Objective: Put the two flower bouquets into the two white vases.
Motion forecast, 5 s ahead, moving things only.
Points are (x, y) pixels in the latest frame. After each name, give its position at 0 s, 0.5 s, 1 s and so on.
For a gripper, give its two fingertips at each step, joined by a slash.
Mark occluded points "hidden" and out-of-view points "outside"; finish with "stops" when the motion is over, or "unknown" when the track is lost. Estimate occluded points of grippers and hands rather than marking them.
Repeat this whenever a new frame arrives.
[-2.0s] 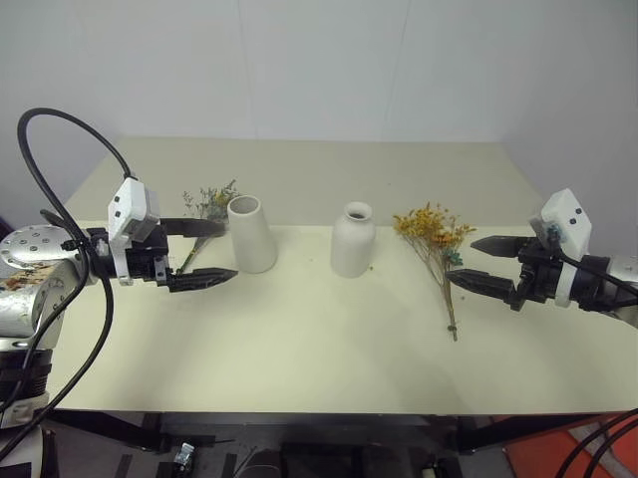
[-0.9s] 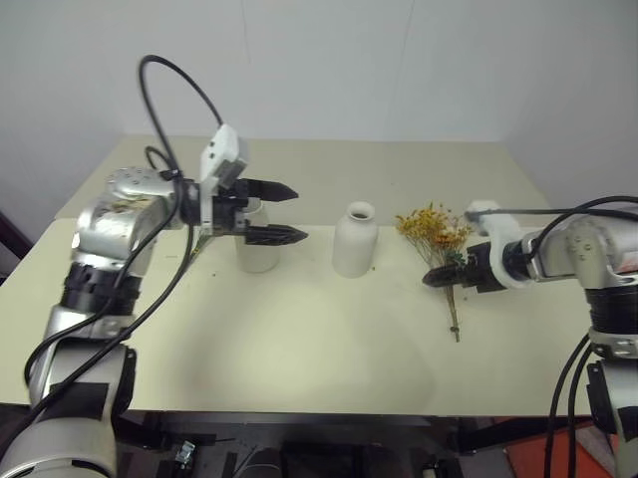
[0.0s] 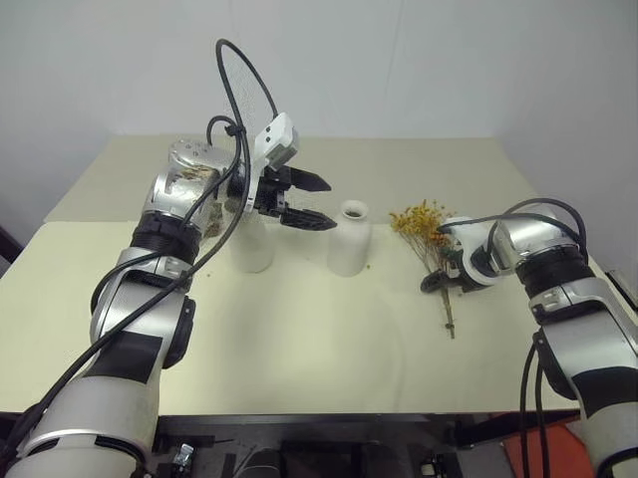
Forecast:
yellow flower bouquet: (436, 249) (428, 247) (423, 176) (420, 69) (399, 63) (380, 58) (387, 60) (406, 35) (389, 42) (362, 85) (350, 115)
left gripper: (332, 188)/(338, 225) (333, 191)/(337, 228) (331, 186)/(335, 222) (329, 180)/(336, 215) (326, 183)/(336, 215) (323, 185)/(336, 215) (321, 184)/(335, 214) (321, 184)/(335, 214) (321, 184)/(334, 214) stops
right gripper: (442, 254)/(421, 289) (440, 265)/(438, 281) (428, 216)/(423, 223) (406, 137)/(400, 142) (382, 132)/(375, 136) (360, 129)/(353, 131) (367, 130)/(359, 132) (385, 101)/(377, 102) (368, 115)/(360, 116) (354, 158)/(345, 159) (349, 171)/(328, 174)

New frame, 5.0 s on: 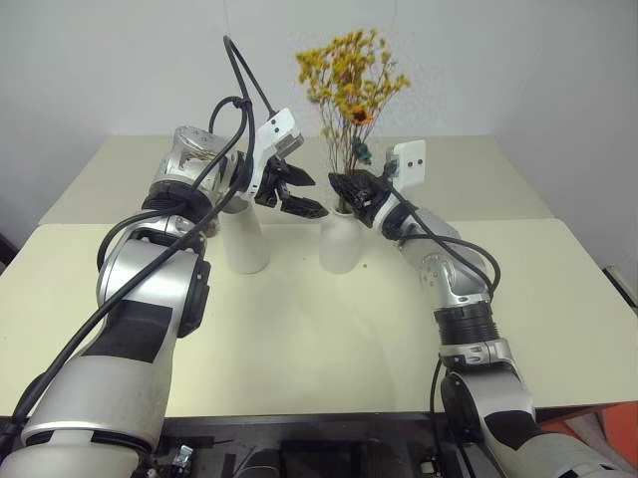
yellow flower bouquet: (350, 115) (342, 139) (337, 159) (340, 162) stops
green bouquet with pine cone: (207, 221) (207, 221) (207, 221) (207, 221) (207, 221) (207, 221) (207, 221) (207, 221) (199, 221) (186, 225) (165, 159)
left gripper: (316, 183)/(329, 213) (308, 184)/(320, 214) (297, 184)/(308, 215) (258, 189)/(267, 212) (219, 198)/(224, 209) (193, 210)/(196, 217) (191, 228)/(198, 236) (184, 241)/(206, 248) (179, 253)/(193, 255) (173, 256)/(179, 258) (154, 201)/(159, 204)
right gripper: (349, 171)/(328, 174) (365, 183)/(335, 192) (379, 201)/(347, 214) (359, 217)/(332, 236) (336, 238)/(316, 262) (293, 243)/(287, 249) (290, 246)/(284, 252) (301, 243)/(296, 249) (302, 245)/(296, 251) (307, 248)/(301, 254) (309, 237)/(287, 265)

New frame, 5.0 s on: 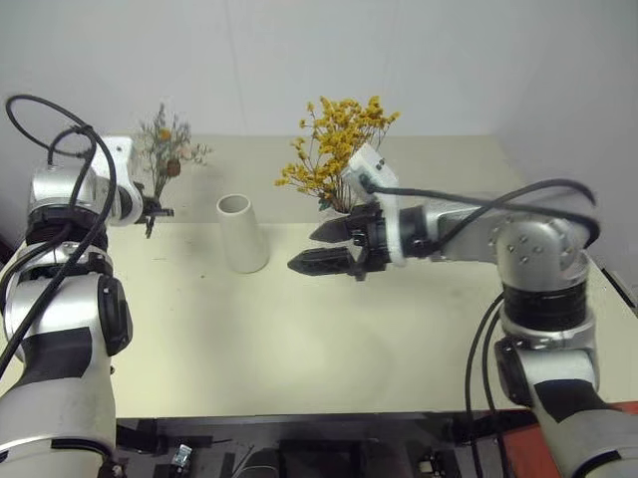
green bouquet with pine cone: (165, 159) (165, 55) (202, 44) (224, 47) (237, 47) (218, 25) (219, 42) (219, 62) (213, 73) (227, 135) (235, 169)
left gripper: (154, 201)/(159, 204) (158, 131)/(163, 135) (188, 124)/(193, 128) (208, 127)/(213, 131) (221, 131)/(226, 135) (219, 117)/(223, 122) (224, 131)/(228, 135) (224, 147)/(229, 150) (223, 155)/(228, 158) (218, 170)/(233, 176) (205, 179)/(232, 188)
right gripper: (309, 237)/(287, 265) (292, 234)/(263, 261) (281, 233)/(252, 263) (270, 226)/(242, 258) (264, 225)/(235, 256) (262, 222)/(233, 253) (267, 219)/(241, 248) stops

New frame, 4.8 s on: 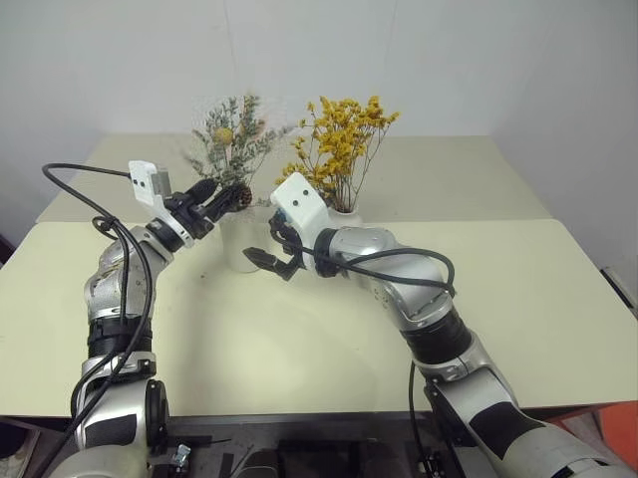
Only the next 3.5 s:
left gripper: (216, 179)/(242, 184) (188, 179)/(216, 194) (192, 209)/(214, 236) (190, 225)/(211, 260) (190, 230)/(212, 265) (198, 243)/(216, 278) (199, 247)/(216, 283) (204, 245)/(221, 281)
right gripper: (269, 222)/(242, 251) (272, 224)/(243, 252) (331, 230)/(304, 258) (387, 239)/(362, 267) (426, 249)/(401, 279) (441, 252)/(416, 281) (447, 250)/(422, 277) (455, 248)/(427, 275)

